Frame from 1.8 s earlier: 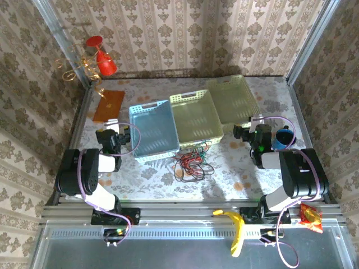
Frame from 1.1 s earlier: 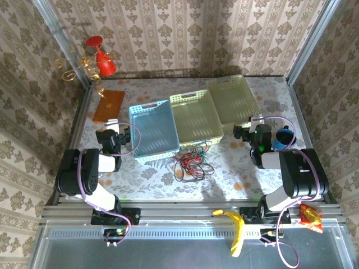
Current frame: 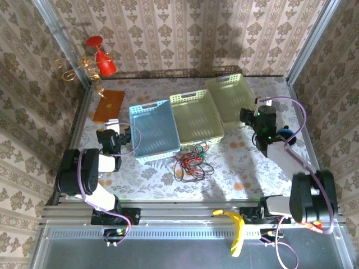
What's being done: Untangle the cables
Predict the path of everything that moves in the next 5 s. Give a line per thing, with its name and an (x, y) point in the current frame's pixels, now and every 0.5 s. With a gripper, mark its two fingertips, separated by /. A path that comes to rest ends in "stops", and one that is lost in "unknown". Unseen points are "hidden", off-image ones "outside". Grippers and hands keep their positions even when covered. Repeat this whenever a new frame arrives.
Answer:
blue plastic basket: (154, 131) (157, 130) (157, 130) (157, 130) (157, 130) (155, 127) (152, 123) (151, 120) stops
robot's left gripper: (105, 129)/(124, 127) (108, 117)/(128, 118) (148, 117)/(168, 125) (171, 148)/(188, 162) (141, 153)/(160, 161) (147, 149)/(165, 157) (153, 133)/(168, 146) (155, 120)/(169, 133) (119, 135)/(138, 131) (172, 147)/(187, 158) (187, 154)/(197, 164)
robot's right gripper: (245, 109)/(260, 111) (216, 128)/(231, 125) (209, 135)/(223, 131) (203, 143)/(216, 138) (203, 143)/(216, 138) (203, 143)/(216, 138) (203, 142)/(217, 138) (202, 143)/(216, 140) (201, 143)/(214, 139) (205, 148)/(214, 145) (207, 149)/(209, 148)

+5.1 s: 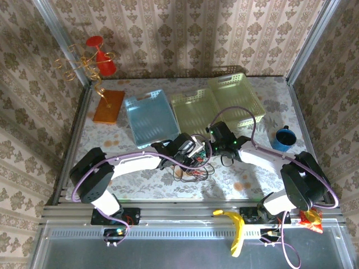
black cable: (195, 169) (199, 168) (202, 167) (205, 165) (209, 163) (217, 158) (220, 158) (222, 145) (227, 122) (231, 99) (244, 77)
black cable: (192, 168) (194, 169) (194, 169) (191, 170) (186, 169) (183, 168) (182, 167) (182, 166) stops
black cable: (190, 171) (190, 172) (190, 173) (187, 174) (181, 173) (177, 172) (176, 171) (177, 171) stops
black cable: (192, 166) (192, 166) (190, 167) (185, 167) (178, 167) (173, 166) (172, 165) (173, 164) (174, 164) stops
red cables: (192, 161) (193, 160) (192, 159) (188, 159) (182, 160) (177, 160) (175, 160) (175, 159) (176, 159) stops
green cable: (201, 155) (205, 154) (209, 154) (211, 156) (204, 159) (199, 158) (197, 156) (194, 155) (192, 154) stops
robot's left gripper: (187, 155)/(195, 163) (186, 159)/(187, 159) (186, 159)/(186, 160) (181, 161)/(181, 161) (173, 162)/(173, 162) (165, 161)/(165, 162) (162, 161)/(163, 161) (164, 161)/(164, 161) (167, 161)/(167, 161) (168, 161)/(169, 161) (170, 161)/(170, 161)
robot's right gripper: (208, 148)/(208, 147) (213, 144)/(214, 144) (242, 137)/(243, 137) (264, 144)/(264, 144) (291, 148)/(291, 149) (315, 145)/(315, 145) (295, 137)/(295, 137) (253, 103)/(254, 103) (278, 56)/(278, 56) (297, 26)/(297, 26) outside

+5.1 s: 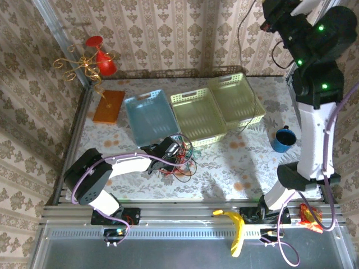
black cable: (247, 73) (210, 81) (202, 113) (200, 117) (199, 121) (196, 120) stops
black cable: (183, 164) (184, 164) (184, 164) (185, 164) (185, 164) (185, 164) (185, 164) (188, 163) (200, 161) (216, 150) (241, 139)
green cable: (191, 152) (192, 152) (192, 152) (192, 152) (192, 152) (192, 152) (192, 152) (193, 152) (194, 152) (195, 152) (199, 152)
robot's right gripper: outside outside (211, 83)/(212, 83) (210, 112)/(210, 112) (206, 117)/(219, 117) (208, 123)/(221, 123) (196, 160)/(204, 157) (196, 172)/(203, 168) (208, 166)/(208, 166) (242, 148)/(242, 148) (277, 137)/(278, 137)

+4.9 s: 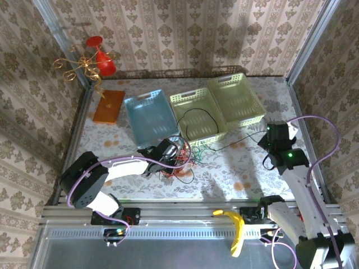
black cable: (233, 143) (275, 124) (260, 101) (218, 103) (204, 109) (198, 116) (195, 118) (196, 119) (199, 119) (200, 118) (201, 117)
robot's right gripper: (272, 140)/(272, 140) (298, 127)/(298, 128) (277, 107)/(277, 107) (232, 94)/(232, 94) (198, 121)/(206, 122) (186, 115)/(195, 115) (180, 117)/(190, 119) (185, 120)/(195, 121) (194, 125)/(203, 126) (199, 123)/(209, 122) (195, 178)/(202, 170)

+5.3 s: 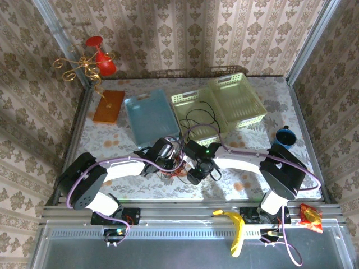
black cable: (182, 172) (182, 172) (189, 167) (203, 161) (221, 158) (233, 148) (218, 111) (200, 115) (199, 125) stops
red cables: (179, 161) (179, 162) (182, 162) (184, 163) stops
robot's right gripper: (193, 180)/(200, 172) (195, 179)/(198, 174) (211, 158)/(211, 158) (248, 136)/(249, 136) (282, 139)/(282, 140) (270, 111)/(271, 111) (241, 49)/(242, 49) (214, 84)/(215, 84) (208, 111)/(217, 111) (214, 115)/(226, 115) (200, 161)/(205, 158)

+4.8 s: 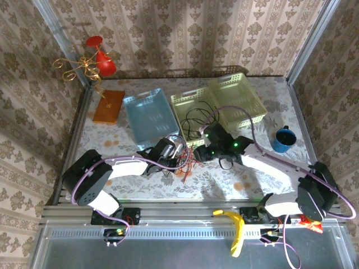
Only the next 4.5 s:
black cable: (182, 165) (182, 165) (183, 165) (189, 161) (198, 157) (216, 152) (235, 149) (227, 139) (214, 127) (200, 116)
robot's right gripper: (198, 153)/(207, 149) (201, 163)/(206, 161) (202, 161)/(206, 159) (204, 158)/(205, 158) (229, 142)/(230, 142) (264, 138)/(264, 138) (295, 135)/(296, 135) (308, 117)/(308, 118) (271, 73)/(272, 73) (216, 73)/(217, 73)

